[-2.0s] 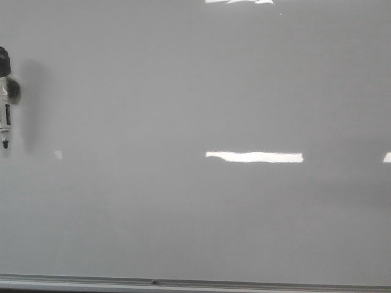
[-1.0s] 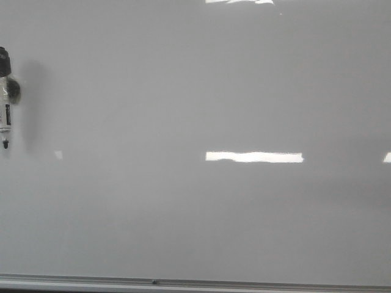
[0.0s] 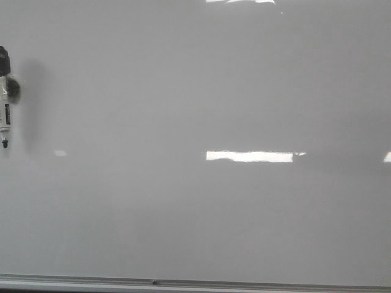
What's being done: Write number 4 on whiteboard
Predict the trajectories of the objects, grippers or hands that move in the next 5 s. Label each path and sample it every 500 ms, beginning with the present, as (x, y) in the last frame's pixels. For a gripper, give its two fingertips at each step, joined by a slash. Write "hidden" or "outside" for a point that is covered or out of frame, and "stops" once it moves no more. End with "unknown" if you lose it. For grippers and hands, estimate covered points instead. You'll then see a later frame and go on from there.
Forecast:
black-capped whiteboard marker with taped magnet: (6, 95) (6, 95) (6, 95) (6, 95) (6, 95) (6, 95) (6, 95) (6, 95) (2, 93) hidden (49, 36)
left gripper: outside outside outside outside outside (11, 68)/(14, 111) (19, 75)/(21, 112) (27, 86)/(22, 119) (26, 92)/(11, 125) (6, 71)/(0, 88) (35, 81)/(33, 74)

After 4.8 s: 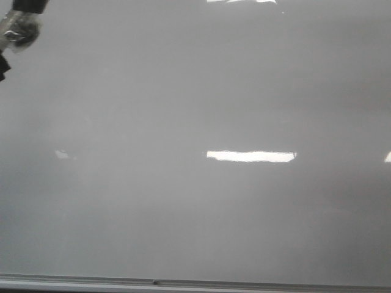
black-capped whiteboard marker with taped magnet: (12, 32) (112, 42) (189, 50) (189, 50) (190, 51) (293, 51) (352, 27) (350, 18) (317, 18) (293, 37) (275, 70)
left gripper: (6, 70)/(0, 66) (84, 100)/(91, 89) (144, 123)/(161, 107) (143, 123)/(160, 107) (142, 125)/(159, 109) (49, 48)/(68, 29) outside outside outside outside outside
right gripper: outside outside (307, 51)/(269, 21) (251, 46)/(218, 20) (252, 43)/(219, 18) (349, 32)/(324, 13) outside (364, 27)/(354, 12) (339, 26)/(330, 14) (313, 50)/(304, 38) (297, 90)/(287, 76)

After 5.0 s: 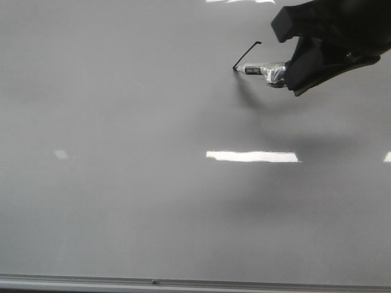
black-capped whiteboard marker with taped magnet: (275, 70) (288, 51) (298, 54) (300, 120) (319, 105) (338, 90) (341, 88) (332, 91) (265, 86) (77, 34) hidden
left gripper: outside outside outside outside outside (231, 89)/(263, 49) (263, 113)/(290, 80) (288, 136)/(310, 112) (258, 133)/(276, 112) outside outside
right gripper: (297, 90)/(287, 76) (309, 77)/(299, 63) (320, 87)/(309, 73) (324, 161)/(310, 146) outside outside outside outside outside outside outside

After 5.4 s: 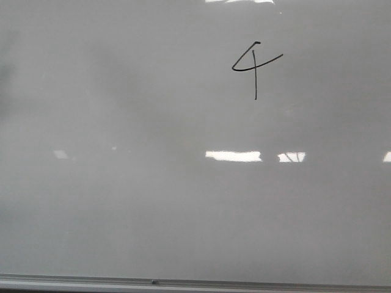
black-capped whiteboard marker with taped magnet: hidden (4, 69) (8, 81) (7, 93) stops
left gripper: outside (11, 82)/(2, 94) (23, 93)/(12, 105) (17, 69)/(15, 90) outside outside outside outside outside outside outside

